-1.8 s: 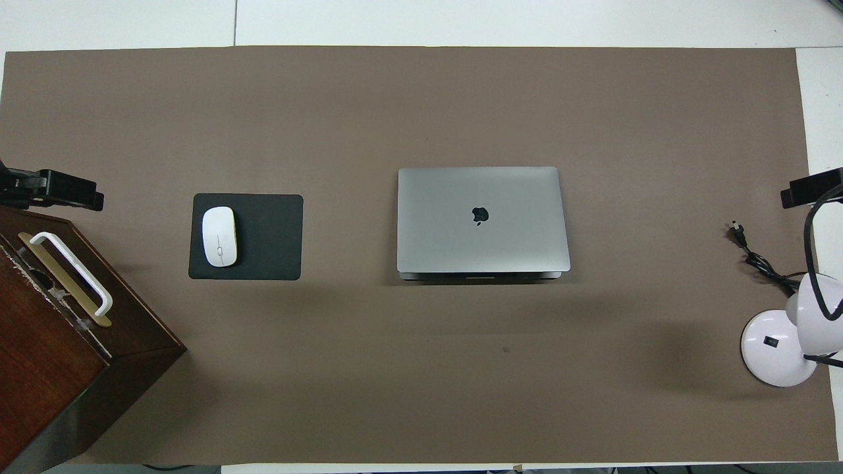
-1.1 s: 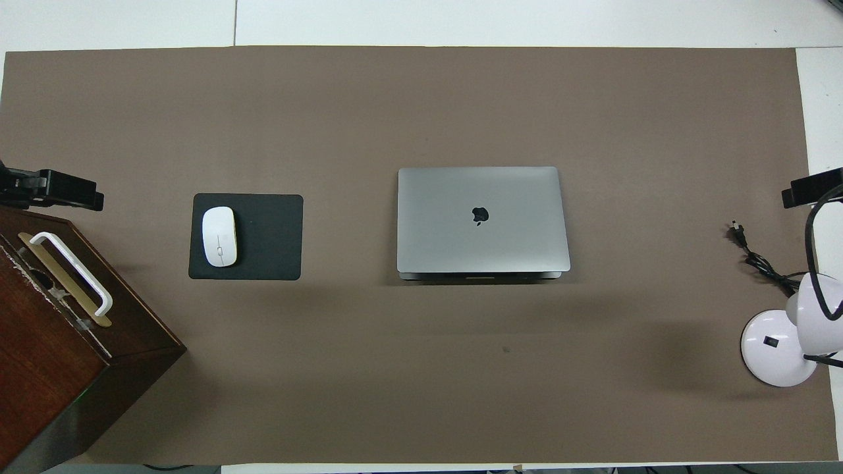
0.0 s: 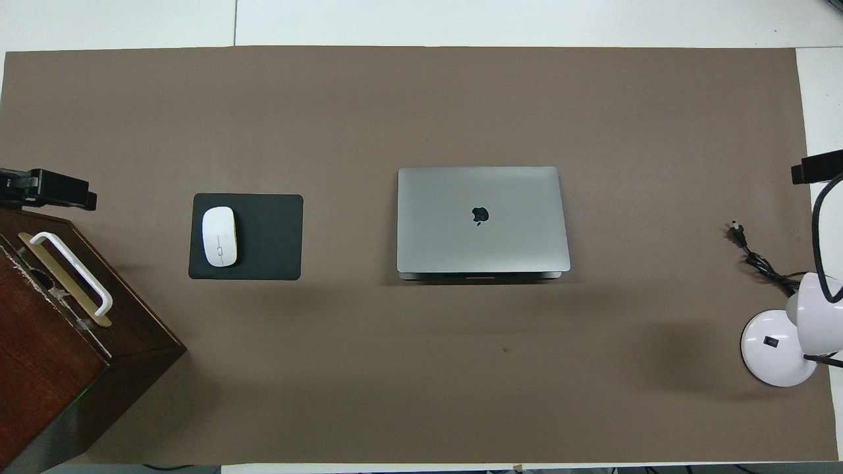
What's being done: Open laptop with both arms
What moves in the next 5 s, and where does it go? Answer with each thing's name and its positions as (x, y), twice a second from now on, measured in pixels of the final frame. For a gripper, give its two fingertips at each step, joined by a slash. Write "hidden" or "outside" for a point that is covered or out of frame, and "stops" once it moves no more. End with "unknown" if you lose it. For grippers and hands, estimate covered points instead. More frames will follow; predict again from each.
robot's left gripper: (87, 201)/(18, 202) (86, 201)/(16, 202) (84, 192)/(14, 194) (62, 182)/(42, 183) (84, 178)/(83, 178) (171, 190)/(171, 190) (226, 212)/(225, 212) (276, 234)/(275, 234) (325, 253)/(324, 253) (359, 266)/(358, 265) (379, 275)/(379, 274)
robot's right gripper: outside/(801, 174) outside/(770, 111) (783, 58)/(716, 63) (690, 80)/(638, 74) (596, 130)/(556, 98) (544, 209)/(506, 172) (536, 251)/(500, 215) (530, 265)/(495, 232) (530, 264)/(497, 232) (510, 278)/(481, 245) (511, 291)/(481, 259)

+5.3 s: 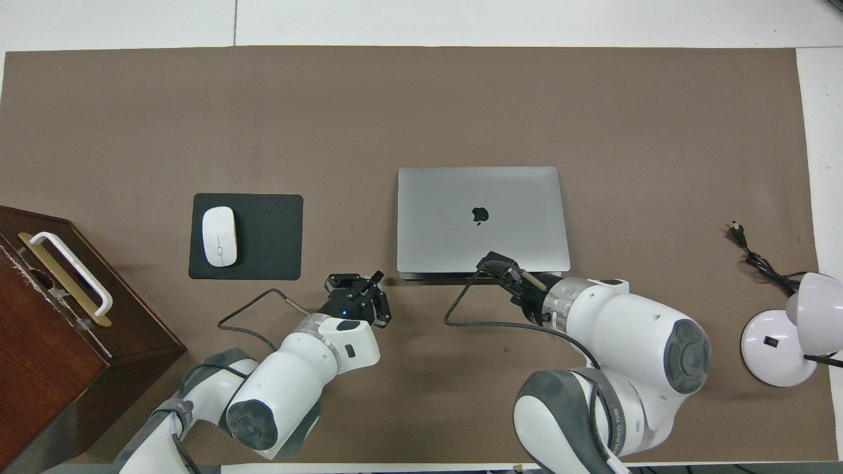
robot's left gripper: (380, 273)/(380, 273) (386, 263)/(385, 262) (393, 252)/(392, 252) (395, 248)/(395, 248) (396, 248)/(396, 248) (396, 250)/(395, 250) (396, 254)/(396, 254) (398, 261)/(398, 261) (401, 263)/(401, 263) (409, 267)/(409, 267) (409, 261)/(409, 261)
robot's right gripper: (513, 294)/(482, 264) (519, 292)/(487, 264) (524, 286)/(492, 259) (521, 280)/(488, 253) (522, 276)/(490, 248) stops

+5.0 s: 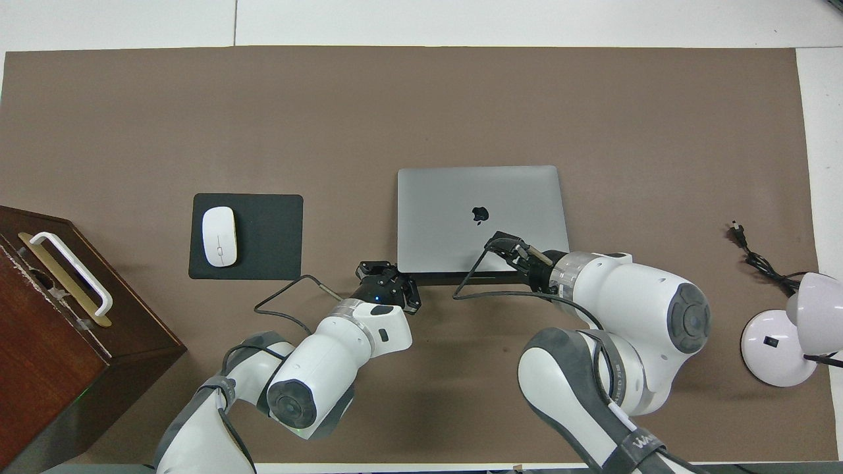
silver laptop: (482, 222) (482, 222) (482, 221) (482, 221) (482, 221) (482, 215) (482, 204) stops
robot's left gripper: (409, 261)/(409, 261) (410, 261)/(410, 260) (410, 260)/(410, 260) (411, 260)/(410, 260) (411, 260)/(410, 260) (411, 260)/(410, 260) (411, 260)/(410, 260) (411, 260)/(410, 260) (410, 260)/(410, 260) (404, 246)/(403, 246) (354, 241)/(353, 241)
robot's right gripper: (520, 273)/(489, 245) (520, 273)/(489, 244) (517, 265)/(486, 235) (511, 225)/(480, 193) (509, 198)/(480, 163) (513, 160)/(484, 123) (520, 135)/(488, 100) (522, 130)/(489, 95) (509, 140)/(475, 98) (599, 89)/(556, 46) (719, 125)/(652, 123)

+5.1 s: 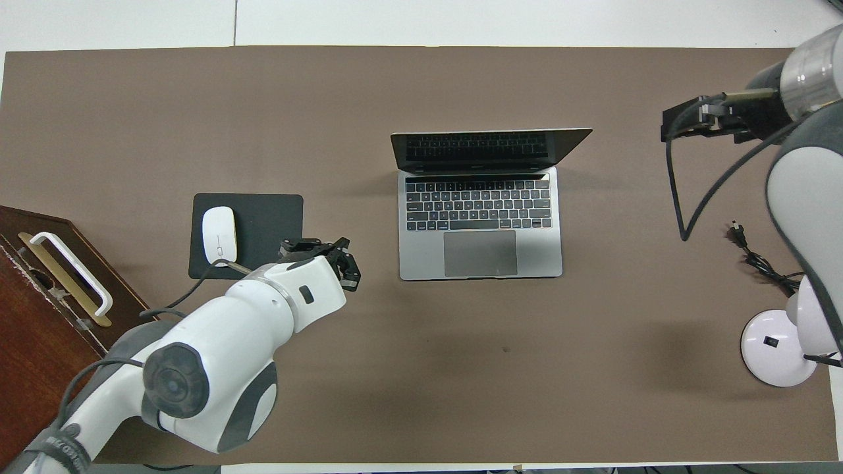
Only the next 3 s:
robot's left gripper: (346, 241)/(345, 241) (247, 236)/(247, 236) (163, 240)/(133, 232) (108, 237)/(43, 229) (76, 206)/(6, 202) (98, 197)/(30, 195) (98, 203)/(31, 204)
robot's right gripper: (732, 132)/(664, 131) (778, 183)/(710, 179) (833, 166)/(759, 163) (824, 167)/(751, 163) (827, 171)/(753, 168) (830, 173)/(756, 169) (835, 177)/(760, 173)

